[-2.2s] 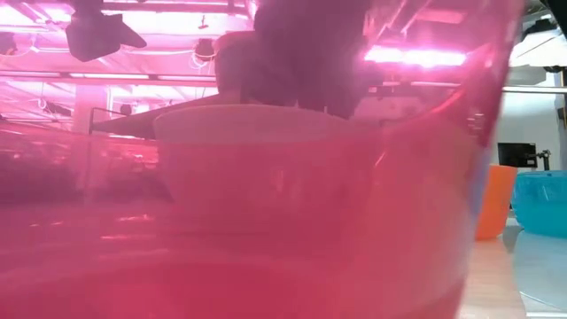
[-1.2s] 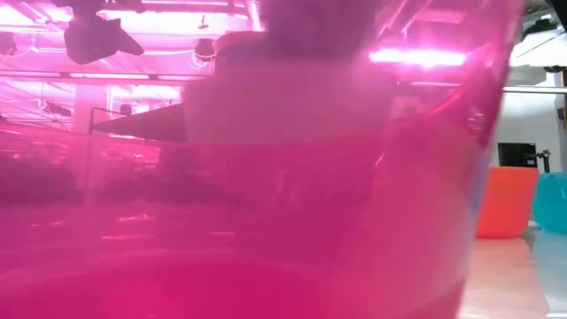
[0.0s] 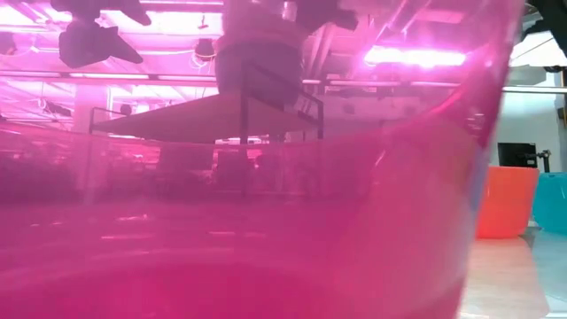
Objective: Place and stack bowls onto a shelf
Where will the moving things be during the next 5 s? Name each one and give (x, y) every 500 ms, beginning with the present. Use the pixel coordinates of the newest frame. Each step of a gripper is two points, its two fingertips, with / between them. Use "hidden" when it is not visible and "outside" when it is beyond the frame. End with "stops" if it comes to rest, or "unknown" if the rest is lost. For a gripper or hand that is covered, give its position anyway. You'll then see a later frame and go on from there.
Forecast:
beige bowl: (263, 19) (260, 60) (260, 60) (260, 56) (260, 53) (260, 53) (254, 54) (226, 59) (219, 61) (214, 62) (214, 62)
pale pink bowl: (260, 62) (260, 62) (260, 62) (260, 62) (260, 62) (260, 62) (253, 63) (226, 66) (219, 68) (214, 69) (214, 69)
dark green bowl: (260, 71) (260, 71) (260, 71) (260, 71) (260, 71) (260, 71) (253, 71) (226, 74) (219, 76) (214, 77) (214, 77)
slate blue bowl: (260, 82) (260, 82) (260, 82) (260, 82) (260, 82) (260, 82) (253, 82) (226, 84) (219, 85) (214, 86) (214, 86)
robot's left gripper: (142, 59)/(148, 26) (144, 59)/(151, 26) (145, 61)/(154, 30) (144, 65)/(153, 36) (142, 67)/(151, 39) (143, 67)/(152, 39) (144, 68)/(154, 40) (142, 72)/(152, 46) (161, 61)/(175, 39) (219, 65)/(232, 42) outside
robot's right gripper: (296, 48)/(297, 48) (292, 51)/(301, 57) (277, 22)/(277, 22) (265, 55)/(265, 56) (317, 30)/(317, 30) (339, 74)/(339, 74) (308, 79)/(309, 79) (264, 81)/(264, 81) (270, 45)/(271, 46) (304, 41)/(304, 42) (336, 10)/(336, 10)

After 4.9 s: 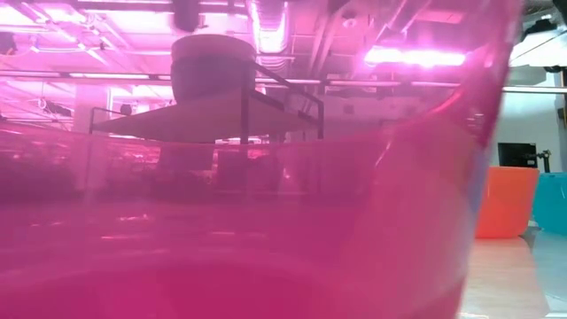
beige bowl: (214, 62) (214, 62) (214, 62) (212, 63) (206, 67) (196, 72) stops
pale pink bowl: (214, 69) (214, 69) (214, 69) (212, 70) (205, 74) (195, 79) stops
dark green bowl: (214, 77) (214, 77) (214, 77) (212, 78) (205, 81) (195, 86) stops
slate blue bowl: (214, 86) (214, 86) (214, 86) (212, 87) (205, 90) (195, 94) stops
orange bowl: (487, 202) (487, 202) (487, 202) (487, 202) (487, 202) (487, 202) (487, 202) (487, 202) (487, 202) (486, 197) (451, 149)
robot's left gripper: outside outside outside (321, 44)/(321, 44) (308, 71)/(308, 71) (294, 85)/(294, 85) (303, 42)/(303, 42) outside outside outside outside
robot's right gripper: (329, 18)/(330, 18) outside outside outside outside outside outside (402, 21)/(403, 26) (424, 122)/(425, 138) (439, 205)/(439, 207) (432, 174)/(432, 174)

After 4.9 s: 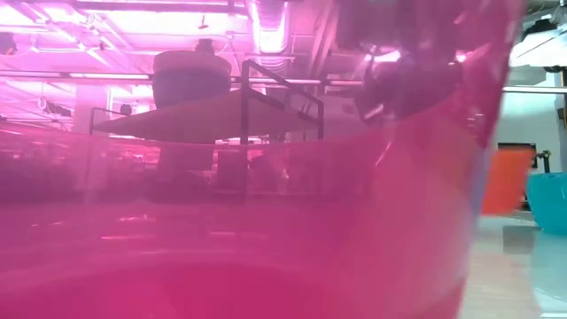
orange bowl: (481, 179) (330, 28) (273, 67) (260, 93) stops
translucent turquoise bowl: (562, 203) (559, 203) (559, 203) (559, 203) (559, 203) (559, 203) (559, 203) (559, 203) (557, 203) (544, 198) (365, 25)
robot's left gripper: outside outside (120, 4)/outside (120, 4)/outside (122, 5)/outside (121, 5)/outside (118, 5)/outside (119, 11)/outside (119, 13)/outside (119, 14)/outside (115, 19)/outside
robot's right gripper: (441, 199)/(441, 199) (340, 64)/(340, 64) (287, 78)/(287, 79) (281, 104)/(281, 104) (286, 106)/(288, 107) (276, 93)/(285, 99) (368, 40)/(374, 48) (554, 121)/(559, 123) outside outside (387, 60)/(387, 60)

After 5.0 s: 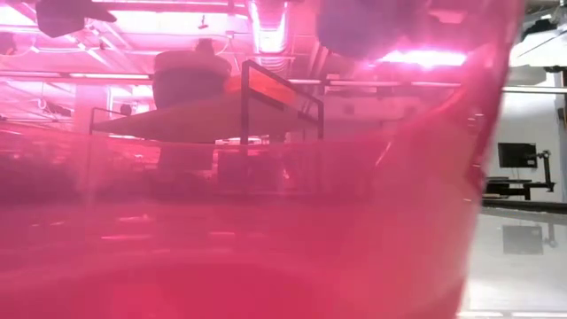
translucent turquoise bowl: (365, 25) (287, 28) (280, 51) (272, 73) (267, 91) stops
translucent lime bowl: hidden hidden hidden hidden hidden hidden hidden hidden hidden (558, 90) (469, 69)
robot's right gripper: (387, 60)/(387, 60) (304, 58)/(304, 58) (288, 91)/(288, 91) (287, 95)/(293, 97) (306, 47)/(313, 54) outside outside outside outside outside (386, 12)/(386, 12)

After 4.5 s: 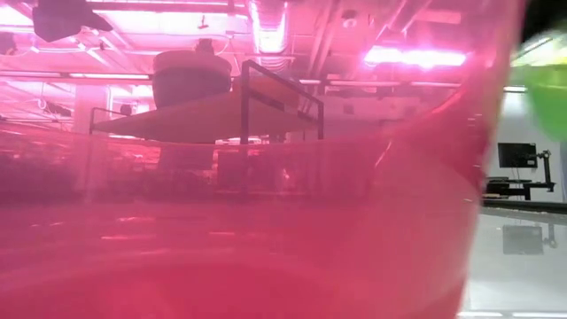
translucent lime bowl: (558, 90) (469, 69) (380, 47) (291, 26) (283, 35) (278, 53) (277, 58) (276, 66) (274, 79) (273, 90) (273, 90)
robot's right gripper: outside (386, 12)/(386, 12) (340, 18)/(341, 18) (312, 50)/(313, 50) (301, 60)/(301, 61) (301, 66)/(301, 67) (301, 69)/(302, 69) (296, 79)/(297, 80) (300, 80)/(302, 82) (296, 76)/(303, 82) outside/(336, 2)

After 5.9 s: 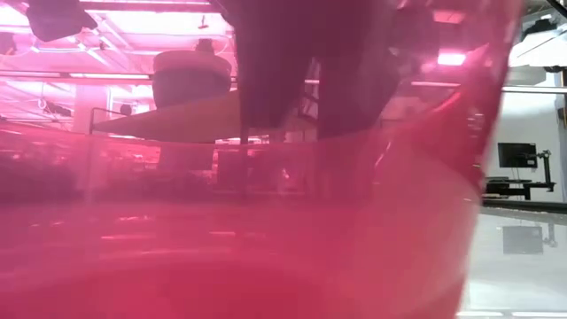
translucent magenta bowl: (230, 164) (195, 155) (225, 3) (254, 6) (277, 20) (280, 67) (281, 72) (277, 87) stops
robot's left gripper: (95, 25)/outside (92, 29)/outside (93, 30)/outside (94, 31)/outside (104, 36)/(104, 7) (107, 37)/(111, 9) (107, 37)/(111, 9) (105, 37)/(108, 8) (105, 37)/(108, 8) (104, 39)/(107, 11) (115, 26)/outside
robot's right gripper: (291, 164)/(350, 191) (318, 213)/(319, 213) (277, 41)/(278, 42) outside (291, 32)/(292, 32) (302, 80)/(303, 81) (302, 80)/(303, 81) (297, 67)/(307, 75) (276, 57)/(283, 64) (276, 74)/(283, 80) outside

